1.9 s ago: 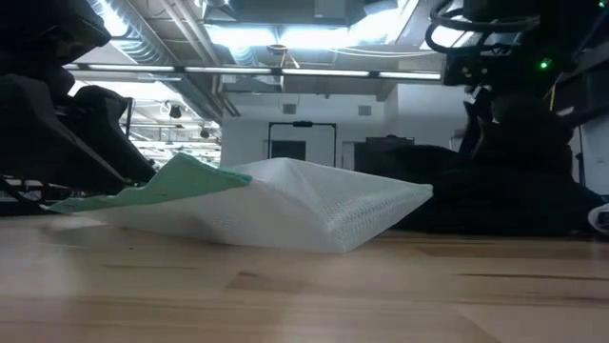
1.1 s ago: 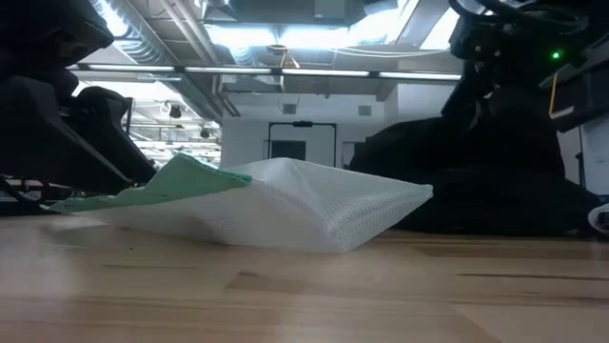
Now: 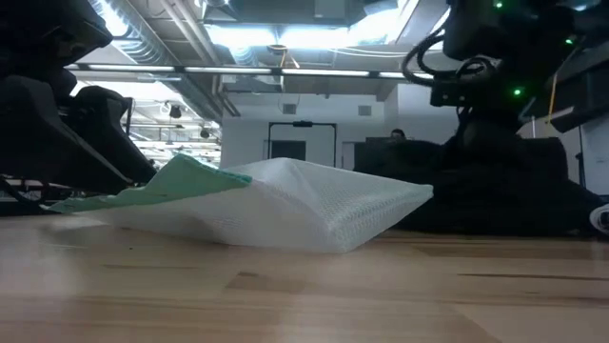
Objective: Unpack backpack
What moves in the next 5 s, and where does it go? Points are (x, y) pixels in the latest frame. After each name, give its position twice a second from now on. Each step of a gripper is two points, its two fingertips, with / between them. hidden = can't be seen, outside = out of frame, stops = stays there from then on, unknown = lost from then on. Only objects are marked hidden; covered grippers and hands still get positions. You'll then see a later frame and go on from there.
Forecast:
white mesh pouch with green trim: (259, 203) (255, 203) (215, 202) (205, 205) (205, 205) (205, 200) (192, 188) (177, 126) (182, 54) (229, 29) (276, 20)
black backpack: (481, 187) (430, 167) (387, 142) (379, 148) (379, 148) (379, 148) (379, 148) (367, 142) (349, 137) (334, 140) (330, 141)
robot's left gripper: (153, 178)/(125, 187) (148, 188)/(114, 198) (147, 95)/(110, 113) (51, 106)/outside (86, 191)/(18, 246) (146, 179)/(113, 226) (149, 195)/(145, 204) (149, 81)/(149, 81) outside outside outside
robot's right gripper: (453, 174)/(453, 151) (402, 128)/(402, 127) (364, 64)/(364, 64) (359, 88)/(359, 88) (359, 88)/(359, 88) (359, 88)/(359, 88) (359, 88)/(359, 88) (349, 73)/(349, 73) (338, 63)/(339, 63) (323, 52)/(323, 52) (317, 60)/(317, 60)

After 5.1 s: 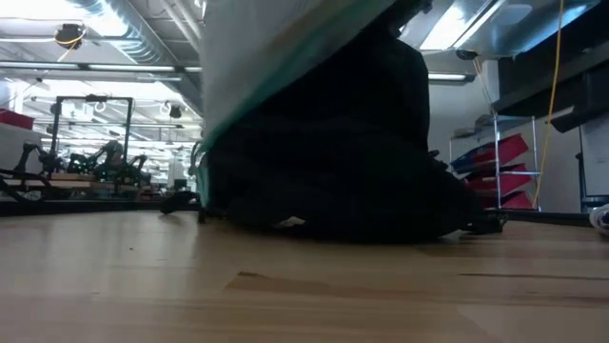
white mesh pouch with green trim: (285, 19) (347, 29) (423, 86) (373, 108) (330, 117) (312, 119) (315, 122) (317, 119) (317, 117) (319, 122) (334, 122)
black backpack: (329, 141) (325, 141) (314, 139) (312, 138) (308, 138) (302, 138) (301, 138) (308, 138) (306, 138) (285, 136) (280, 139)
robot's left gripper: outside outside outside (317, 91)/(317, 91) (296, 129)/(296, 129) (278, 142)/(278, 142) (294, 144)/(294, 144) (308, 134)/(308, 134) (302, 115)/(314, 116) (272, 66)/(286, 68) (209, 44)/(181, 31)
robot's right gripper: (317, 60)/(317, 60) (317, 60)/(317, 60) (308, 49)/(309, 49) (299, 33)/(299, 33) (294, 24)/(294, 25) (286, 6)/(286, 7) outside outside outside outside outside

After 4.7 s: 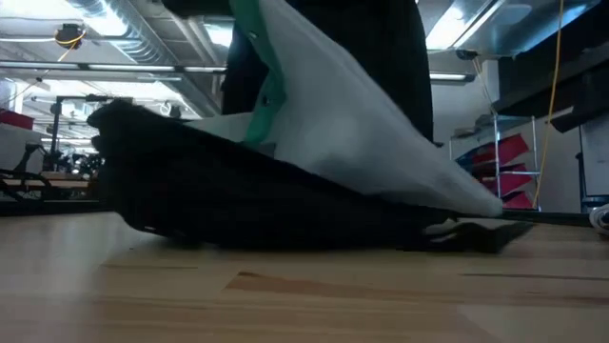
white mesh pouch with green trim: (333, 122) (334, 122) (317, 123) (314, 119) (312, 115) (300, 116) (293, 119) (288, 122) (264, 121) (240, 119) (229, 119)
black backpack: (281, 138) (279, 140) (284, 142) (298, 146) (312, 149) (308, 148) (290, 145) (275, 141) (250, 133) (230, 129) (226, 130)
robot's left gripper: (253, 19)/(251, 7) (218, 86)/(210, 96) (222, 119)/(229, 144) (245, 132)/(266, 149) (266, 142)/(294, 147) (320, 149)/(328, 148) (272, 122)/(275, 123) (258, 123)/(265, 125) (245, 95)/(252, 97) (209, 92)/(213, 94) (200, 104)/(204, 113)

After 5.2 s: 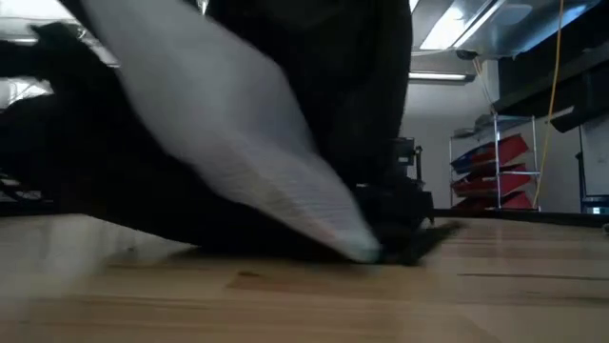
white mesh pouch with green trim: (224, 119) (357, 114) (271, 133) (271, 133) (272, 133) (273, 133) (325, 133) (367, 133) (355, 136) (328, 138) (297, 130)
black backpack: (224, 131) (257, 140) (266, 145) (266, 145) (266, 145) (266, 145) (274, 148) (268, 150) (275, 147) (285, 143) (265, 137)
robot's left gripper: (203, 115)/(207, 116) (207, 113)/(213, 114) (212, 76)/(186, 71) (204, 20)/outside outside (207, 35)/(149, 76) (267, 53)/(257, 79) (283, 50)/(263, 64) (296, 92)/(296, 92) (290, 114)/(290, 114) (262, 120)/(263, 122)

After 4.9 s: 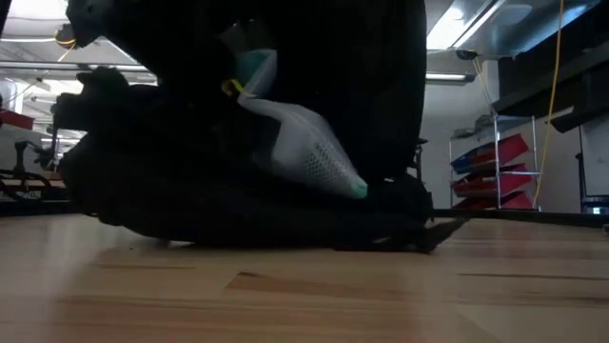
white mesh pouch with green trim: (290, 133) (322, 118) (324, 114) (322, 114) (327, 114) (320, 114) (331, 109) (353, 95) (376, 81) (345, 47) hidden
black backpack: (262, 138) (280, 130) (285, 131) (290, 133) (296, 131) (286, 131) (288, 125) (289, 113) (290, 100) (283, 90) (258, 74)
robot's left gripper: (261, 125)/(261, 126) (266, 93)/(271, 102) outside (224, 113)/(176, 138) (233, 6)/(229, 6) (143, 14)/(127, 9) (218, 39)/(148, 20) (214, 154)/(162, 168) (219, 2)/(219, 2) outside outside

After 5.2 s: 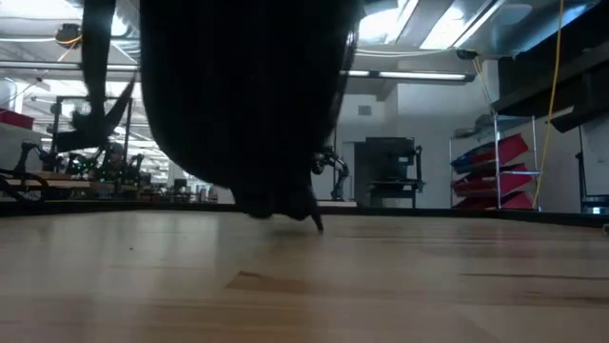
black backpack: (243, 67) (217, 58) (273, 74) (328, 89) (365, 108) (365, 130) (346, 131) (335, 127) (332, 127) (329, 127) (326, 127)
robot's left gripper: outside outside outside outside outside (299, 72)/(299, 72) (244, 74)/(233, 64) outside outside (294, 14)/(309, 29) (307, 41)/(317, 59)
robot's right gripper: outside outside outside outside (356, 15)/(356, 15) (331, 69)/(331, 69) (318, 46)/(318, 46) (319, 46)/(319, 46) (313, 35)/(313, 35) (310, 30)/(310, 30) (315, 34)/(315, 34)

